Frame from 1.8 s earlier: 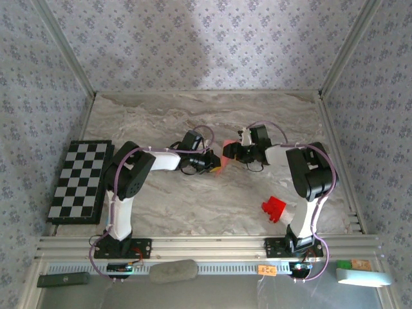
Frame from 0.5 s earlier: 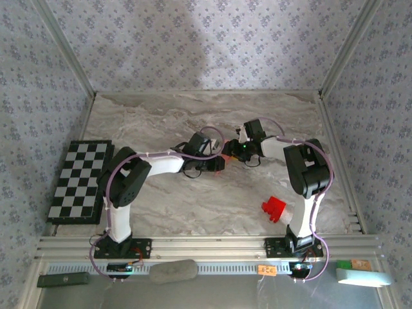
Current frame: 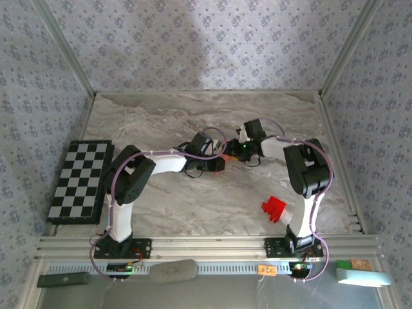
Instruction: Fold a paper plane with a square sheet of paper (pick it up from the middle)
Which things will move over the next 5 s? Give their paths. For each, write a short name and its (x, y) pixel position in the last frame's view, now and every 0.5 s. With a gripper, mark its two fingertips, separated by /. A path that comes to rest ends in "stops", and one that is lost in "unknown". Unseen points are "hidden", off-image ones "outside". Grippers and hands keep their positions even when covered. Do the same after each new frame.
robot's right gripper: (223, 153)/(230, 156) (221, 151)/(230, 156) (224, 150)/(233, 156) (232, 149)/(240, 154) (226, 151)/(231, 154) (220, 152)/(224, 154) (218, 153)/(222, 156) (217, 152)/(221, 154) (223, 147)/(227, 150) (220, 152)/(224, 154) (220, 152)/(224, 154)

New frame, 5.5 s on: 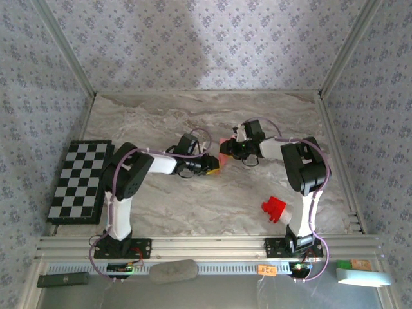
robot's right gripper: (220, 151)/(224, 153) (220, 151)/(224, 153) (219, 151)/(224, 153) (220, 151)/(224, 153) (220, 151)/(223, 152) (221, 150)/(224, 152) (228, 145)/(233, 148) (234, 149)/(242, 152) (230, 154)/(239, 156) stops

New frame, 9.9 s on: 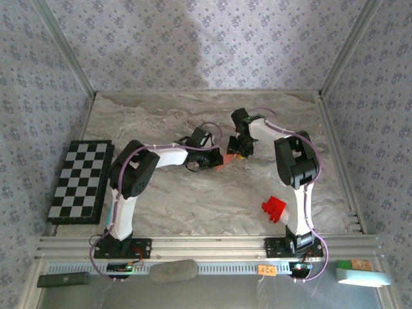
robot's right gripper: (231, 156)/(239, 157) (232, 156)/(239, 157) (232, 156)/(239, 157) (232, 151)/(241, 154) (224, 148)/(228, 149) (222, 151)/(225, 152) (226, 154)/(229, 155) stops

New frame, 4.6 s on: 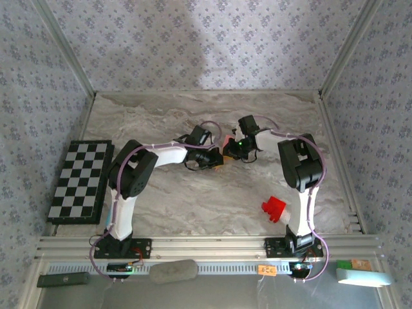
pink folded paper: (227, 150) (226, 150) (223, 152) (217, 157) stops
robot's left gripper: (222, 164)/(223, 164) (221, 166)/(221, 166) (216, 171)/(216, 171) (209, 172)/(209, 172) stops
robot's right gripper: (224, 156)/(226, 156) (224, 156)/(226, 156) (222, 158)/(224, 158) (215, 164)/(217, 164) (213, 165)/(215, 165) (215, 163)/(217, 164) (223, 154)/(225, 155) (232, 144)/(233, 144) (225, 149)/(225, 150) (218, 162)/(218, 162) (231, 148)/(231, 148)

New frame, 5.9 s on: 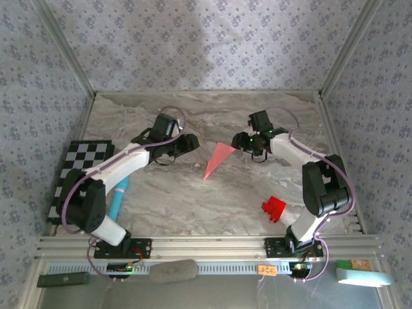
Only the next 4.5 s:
pink folded paper: (218, 156) (218, 156) (218, 156) (210, 155) (202, 153) (198, 153) (202, 156) (206, 160) stops
robot's left gripper: (189, 149)/(198, 145) (155, 160)/(172, 150) (153, 164)/(171, 154) (153, 164)/(170, 154) (147, 159)/(164, 147) (162, 162)/(173, 148) (184, 166)/(191, 158) (196, 160)/(202, 154) (197, 161)/(198, 160) (197, 160)/(197, 160)
robot's right gripper: (235, 145)/(246, 149) (213, 152)/(228, 155) (221, 155)/(230, 158) (226, 158)/(227, 158) (209, 143)/(209, 143) (204, 150)/(204, 150) (212, 157)/(212, 157) stops

